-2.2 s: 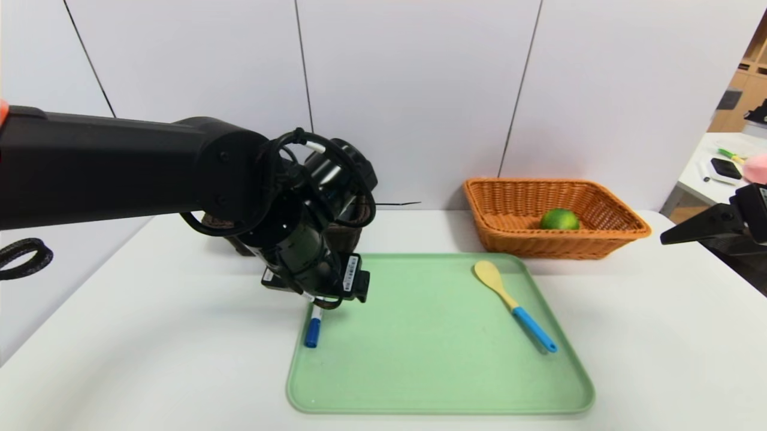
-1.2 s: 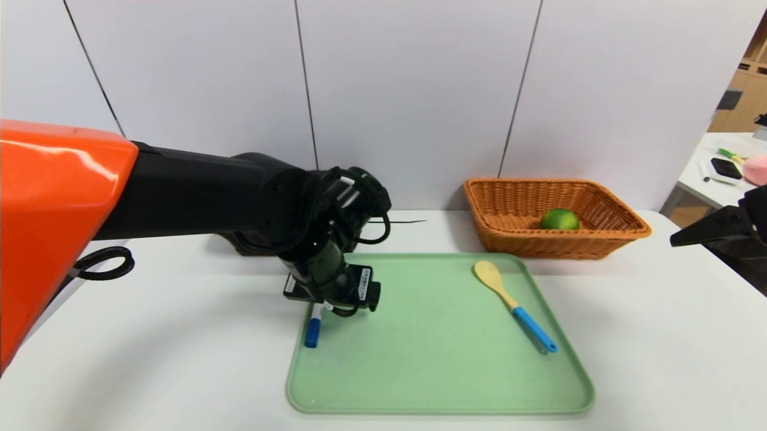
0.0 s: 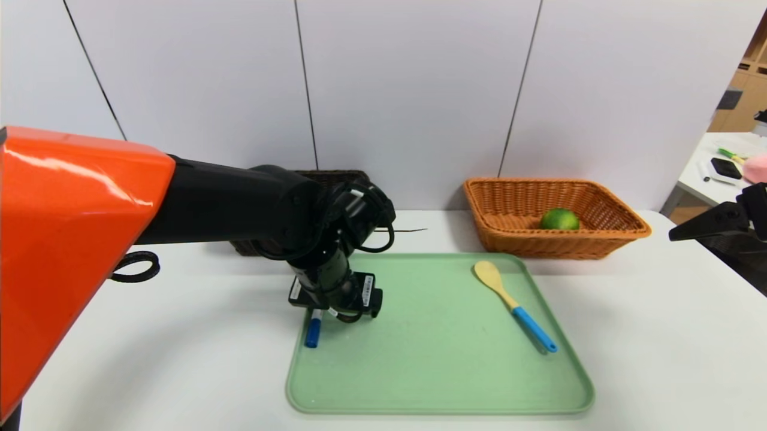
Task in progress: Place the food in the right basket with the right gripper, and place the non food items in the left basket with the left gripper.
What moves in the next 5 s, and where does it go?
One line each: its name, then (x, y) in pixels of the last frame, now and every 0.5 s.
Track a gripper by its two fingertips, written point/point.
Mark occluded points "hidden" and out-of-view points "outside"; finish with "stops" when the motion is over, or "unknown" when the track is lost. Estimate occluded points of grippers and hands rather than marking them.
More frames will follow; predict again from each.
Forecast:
white marker with blue cap: (318, 311) (318, 311) (319, 311) (319, 311) (319, 311) (319, 311) (337, 311) (345, 311) (343, 320) (355, 298) (375, 254)
robot's left gripper: (314, 304)/(372, 310) (314, 305)/(372, 311) (317, 304)/(374, 309) (318, 303)/(374, 307) (317, 305)/(374, 309) (317, 306)/(373, 310) (330, 305)/(361, 307) (343, 305)/(348, 305) (341, 310)/(346, 310) (360, 308)/(365, 308) (374, 234)/(380, 235)

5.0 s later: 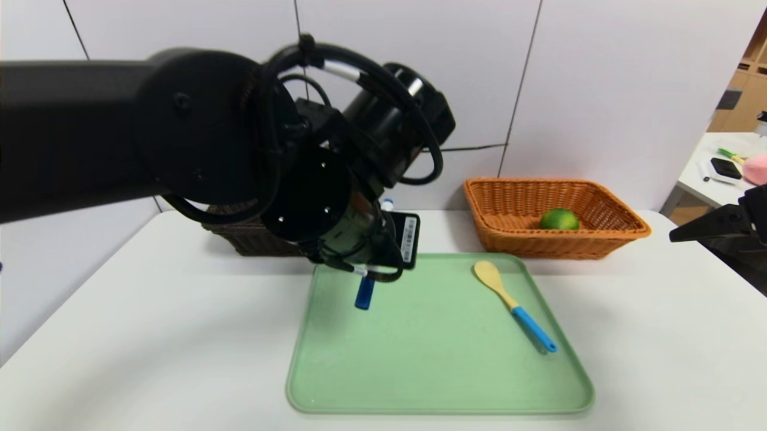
white marker with blue cap: (375, 254) (337, 212) (299, 171) (288, 176) (287, 202) (279, 207) stops
robot's left gripper: (374, 234)/(380, 235) (321, 134)/(326, 135) (288, 143)/(293, 143) (282, 160)/(286, 160) (271, 162)/(302, 165) (271, 159)/(319, 163) (259, 204)/(328, 206) (184, 212)/(266, 234) (132, 202)/(221, 218) (123, 200)/(214, 214) (120, 201)/(211, 214)
robot's right gripper: (676, 240)/(740, 247) (681, 235)/(746, 242) (675, 226)/(735, 231) (662, 221)/(720, 226) (661, 223)/(719, 229) (646, 215)/(701, 216) (586, 246)/(637, 236) (532, 288)/(580, 275) (502, 319)/(553, 301) (498, 329)/(548, 311) (493, 327)/(543, 310)

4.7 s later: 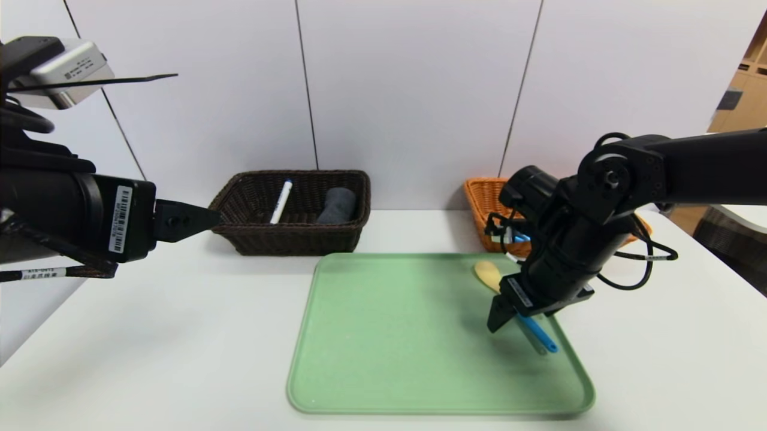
wooden spoon with blue handle: (515, 306) (515, 306) (515, 306) (515, 306) (514, 307) (506, 307) (491, 294) (419, 209) (363, 118) (343, 121) (338, 154)
robot's left gripper: (123, 200)/(213, 214) (120, 201)/(211, 214) (119, 200)/(210, 213) (118, 200)/(209, 213) (118, 199)/(209, 212) (102, 192)/(195, 202) (97, 191)/(190, 201) (92, 202)/(185, 212) (83, 228)/(177, 240) (71, 234)/(167, 245) (26, 238)/(129, 238)
robot's right gripper: (496, 329)/(546, 312) (493, 325)/(543, 308) (492, 327)/(541, 309) (488, 325)/(537, 307) (499, 322)/(529, 311) (513, 318)/(517, 317) (500, 310)/(504, 308) (411, 216)/(416, 215) (353, 113)/(358, 113) (334, 138)/(339, 138) (334, 156)/(344, 155)

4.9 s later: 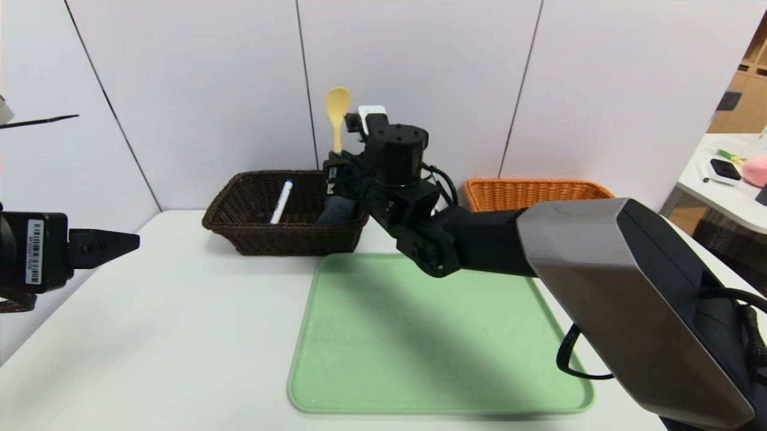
wooden spoon with blue handle: (338, 147) (342, 195) stops
robot's left gripper: (29, 237)/(132, 238) (19, 241)/(123, 241) (22, 239)/(126, 238) (29, 222)/(131, 226) (75, 219)/(157, 243) (22, 206)/(111, 224) outside outside outside outside outside
robot's right gripper: (336, 155)/(340, 154) (323, 160)/(356, 156) (319, 125)/(368, 120) (366, 89)/(429, 78) (521, 196)/(577, 172) (655, 254)/(720, 234) outside outside outside outside outside

